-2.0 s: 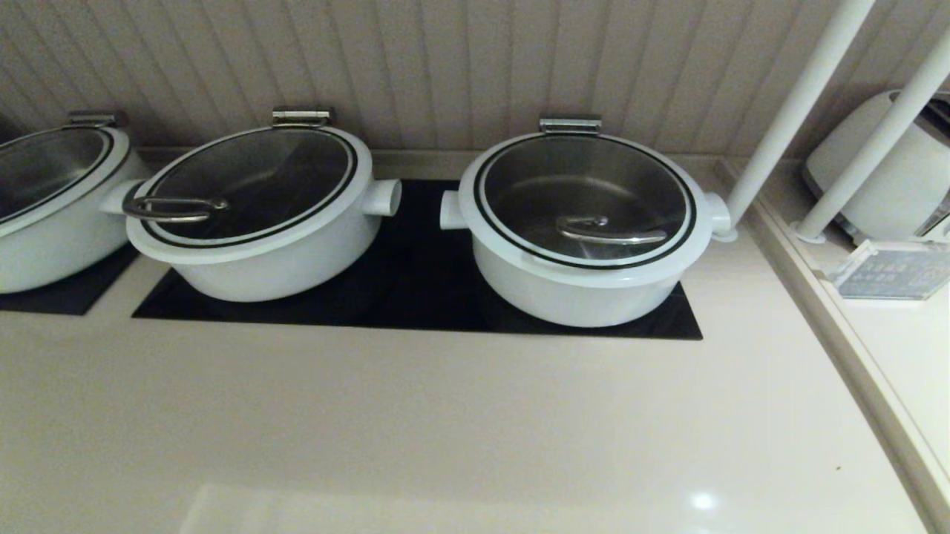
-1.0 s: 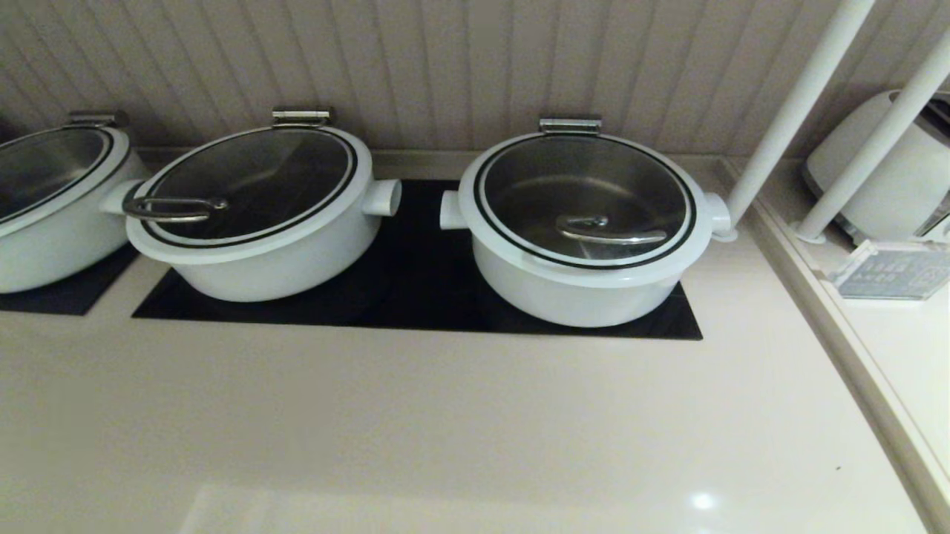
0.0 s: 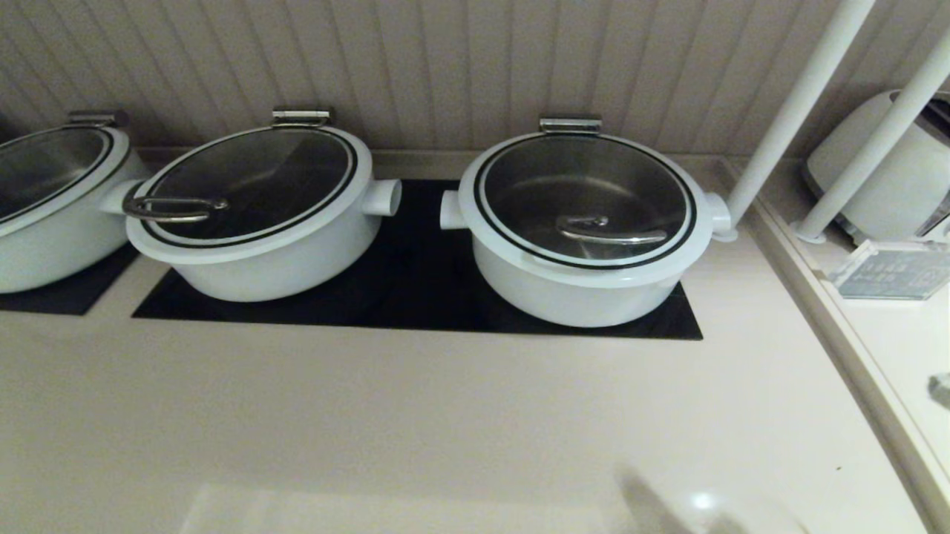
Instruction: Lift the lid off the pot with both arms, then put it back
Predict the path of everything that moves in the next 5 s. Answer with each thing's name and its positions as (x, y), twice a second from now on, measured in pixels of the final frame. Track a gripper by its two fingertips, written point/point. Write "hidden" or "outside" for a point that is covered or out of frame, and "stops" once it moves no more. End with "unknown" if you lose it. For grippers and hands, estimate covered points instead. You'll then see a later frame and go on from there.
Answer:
glass lid with white rim and metal handle: (585, 206) (585, 206) (585, 206) (585, 206) (585, 205) (584, 199) (582, 192) (580, 187) (580, 185) (580, 181) (578, 176)
robot's left gripper: outside outside outside outside outside outside outside outside outside outside (178, 280)/(181, 281)
robot's right gripper: (916, 386)/(916, 383) (734, 333)/(735, 331) (640, 284)/(642, 283) (611, 258)/(613, 256) (603, 243)/(604, 243) (608, 216)/(610, 215) (608, 194)/(610, 194) (602, 179)/(604, 178) (602, 175)/(604, 174) (602, 167)/(604, 166) (600, 160)/(602, 160)

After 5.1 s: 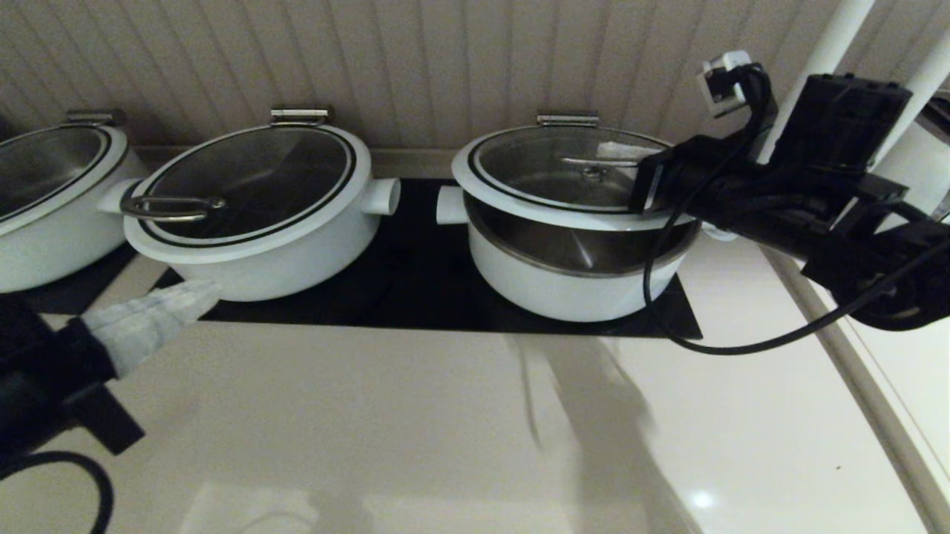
glass lid with white rim and metal handle: (577, 175) (573, 169) (568, 165) (567, 165) (568, 164) (569, 162) (570, 159) (571, 156) (573, 159) (576, 150) (576, 150)
robot's left gripper: (211, 272)/(214, 274) (383, 230)/(386, 231) (447, 205)/(449, 206) (477, 175)/(479, 176) (486, 175)/(489, 176) (498, 162)/(500, 162) (500, 159)/(503, 160) (499, 158)/(502, 158) (499, 153)/(501, 154) (496, 139)/(498, 140) (494, 138)/(496, 139)
robot's right gripper: (599, 157)/(601, 157) (591, 151)/(593, 150) (586, 142)/(588, 142) (584, 145)/(586, 145) (585, 141)/(587, 140) (588, 135)/(590, 135) (595, 148)/(597, 147) (620, 146)/(622, 145) (691, 175)/(693, 174) (749, 266)/(751, 265) (709, 275)/(711, 273)

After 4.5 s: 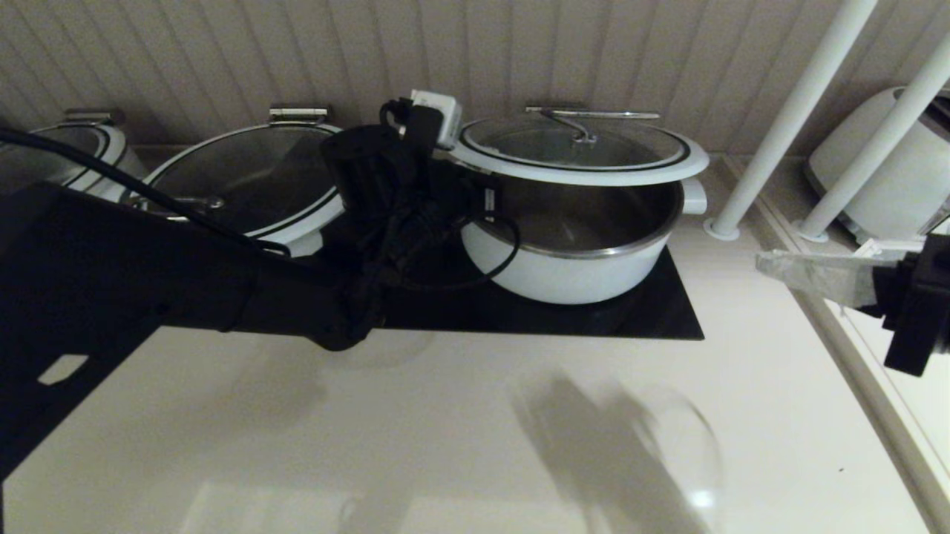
glass lid with white rim and metal handle: (576, 150) (576, 150) (576, 150) (576, 149) (577, 148) (577, 146) (578, 144) (579, 141) (580, 138) stops
robot's left gripper: (496, 138)/(498, 139) (494, 138)/(496, 139) (494, 140)/(496, 141) (494, 143)/(497, 144) (494, 144)/(497, 145) (490, 163)/(493, 163) (466, 217)/(468, 218) (360, 263)/(362, 265) (242, 312)/(245, 313) (142, 371)/(146, 372) (87, 400)/(91, 400)
robot's right gripper: (750, 270)/(752, 268) (704, 273)/(706, 272) (646, 251)/(648, 250) (633, 208)/(635, 207) (640, 186)/(642, 186) (642, 173)/(644, 173) (645, 164)/(648, 164) (653, 160)/(655, 160) (658, 151)/(660, 151) (660, 148)/(662, 148) (663, 145)/(665, 144)

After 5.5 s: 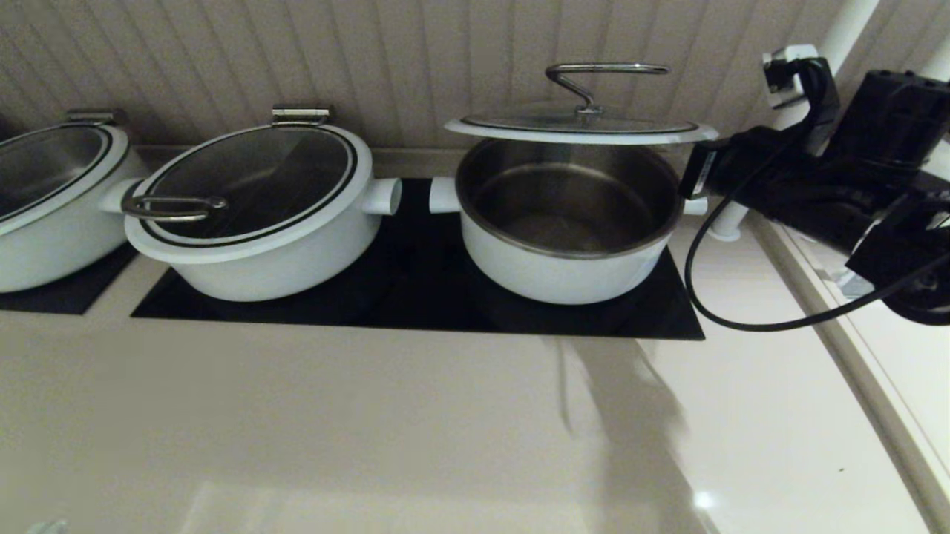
glass lid with white rim and metal handle: (582, 128) (582, 124) (582, 121) (583, 116) (583, 115) (583, 111) (583, 102) stops
robot's left gripper: (39, 523)/(44, 523) outside outside outside outside outside outside outside outside outside outside
robot's right gripper: (665, 141)/(667, 141) (667, 139)/(669, 138) (668, 135)/(671, 135) (672, 129)/(674, 129) (673, 128)/(675, 128) (673, 127)/(676, 126) (677, 114)/(680, 114) stops

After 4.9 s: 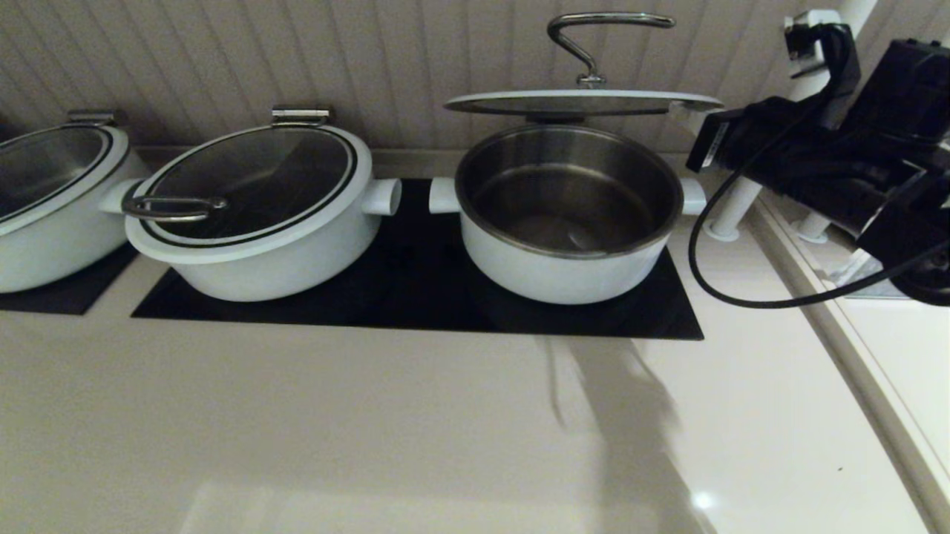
glass lid with white rim and metal handle: (583, 102) (583, 102) (583, 101) (583, 99) (583, 98) (583, 97) (587, 80) (588, 58) (589, 36) (593, 23) (598, 12)
robot's right gripper: (674, 113)/(676, 113) (671, 114)/(674, 113) (667, 113)/(669, 112) (659, 107)/(661, 106) (659, 102)/(661, 102) (658, 100)/(661, 100) (660, 84)/(662, 84) (666, 55)/(668, 54) (680, 24)/(682, 24) (693, 4)/(696, 4) outside

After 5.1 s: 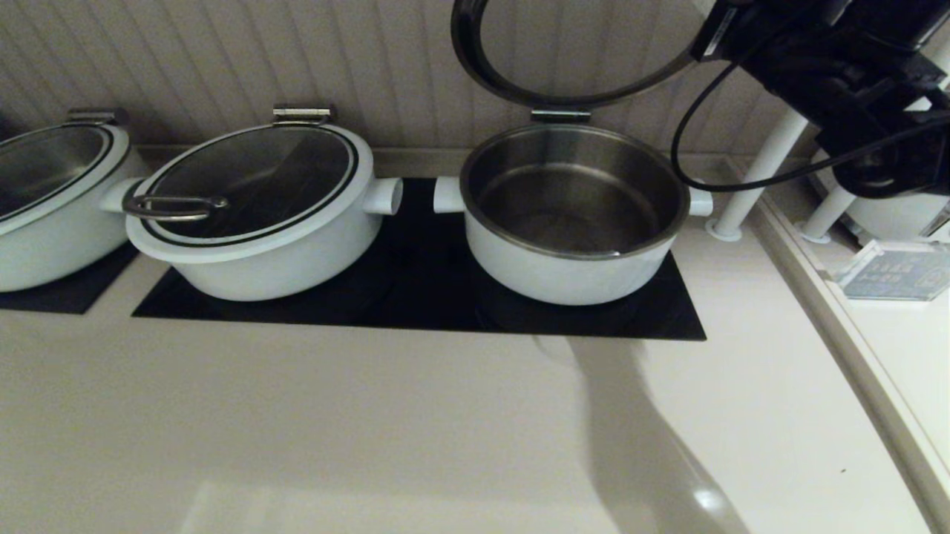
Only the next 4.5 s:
glass lid with white rim and metal handle: (598, 10) (607, 9) (621, 13) (621, 14) (620, 15) (620, 15) (620, 15) (620, 15) (620, 15) (617, 44)
robot's right gripper: outside outside outside (735, 4)/(738, 4) (743, 36)/(745, 35) (783, 86)/(786, 85) outside outside outside (739, 1)/outside

